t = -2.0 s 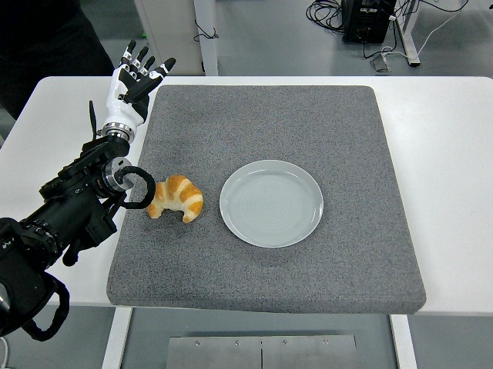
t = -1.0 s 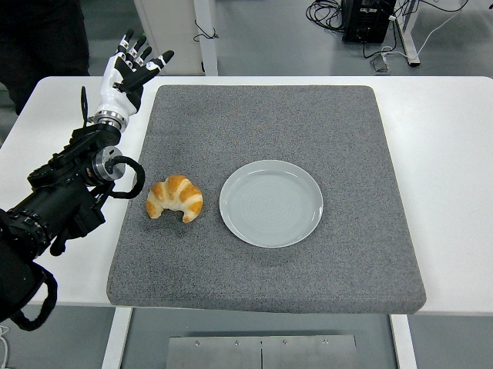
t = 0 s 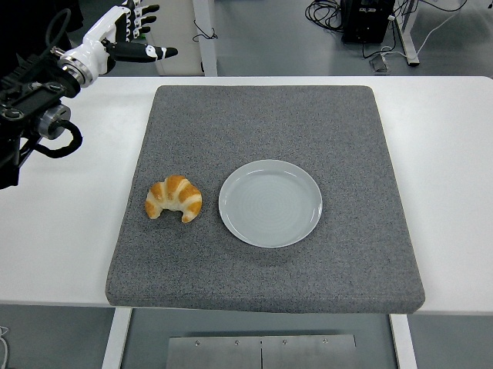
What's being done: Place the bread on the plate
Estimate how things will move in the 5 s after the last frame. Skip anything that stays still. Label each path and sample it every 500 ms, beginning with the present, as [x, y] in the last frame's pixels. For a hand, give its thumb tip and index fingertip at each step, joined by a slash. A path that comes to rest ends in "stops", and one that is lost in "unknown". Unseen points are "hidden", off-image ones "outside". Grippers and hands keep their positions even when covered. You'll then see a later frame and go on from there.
white and black robot hand: [176, 52]/[151, 0] [182, 99]/[184, 32] [183, 117]/[197, 44] [156, 145]/[183, 72] [154, 178]/[188, 108] [159, 198]/[193, 131] [160, 209]/[193, 145] [168, 217]/[200, 156] [171, 213]/[203, 155] [174, 211]/[203, 165] [174, 204]/[197, 176]

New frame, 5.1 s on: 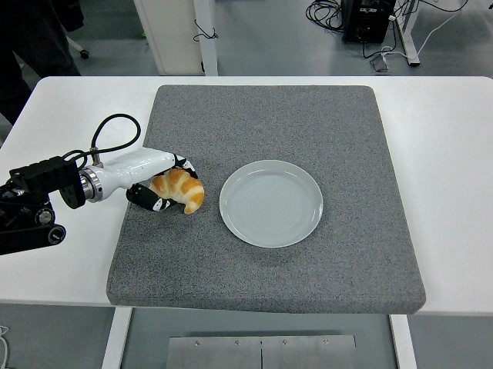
golden croissant: [177, 189] [166, 125] [186, 76] [242, 86] [290, 117] [292, 151] [280, 165] [275, 179] [273, 186] [272, 192] [272, 199]
white and black robot hand: [174, 203]/[196, 178] [164, 141]/[185, 113] [184, 95]/[206, 63] [238, 103]/[264, 72] [284, 134]/[314, 104] [286, 166]/[316, 140] [275, 179]/[303, 156] [270, 191]/[297, 170] [268, 198]/[295, 178] [268, 204]/[295, 184] [267, 210]/[294, 191]

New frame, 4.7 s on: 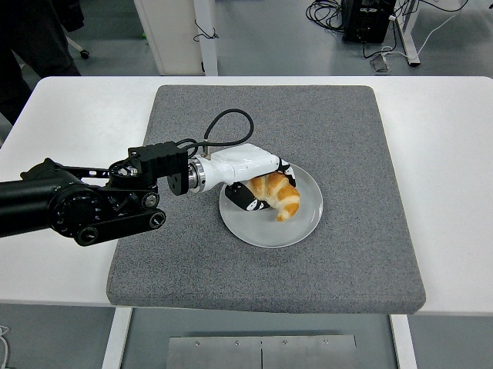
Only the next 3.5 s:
white and black robot hand: [268, 205]/[295, 186] [267, 213]/[293, 194] [262, 220]/[306, 176] [266, 197]/[310, 133] [262, 131]/[278, 55] [233, 71]/[218, 12] [195, 37]/[158, 11] [166, 45]/[134, 33]

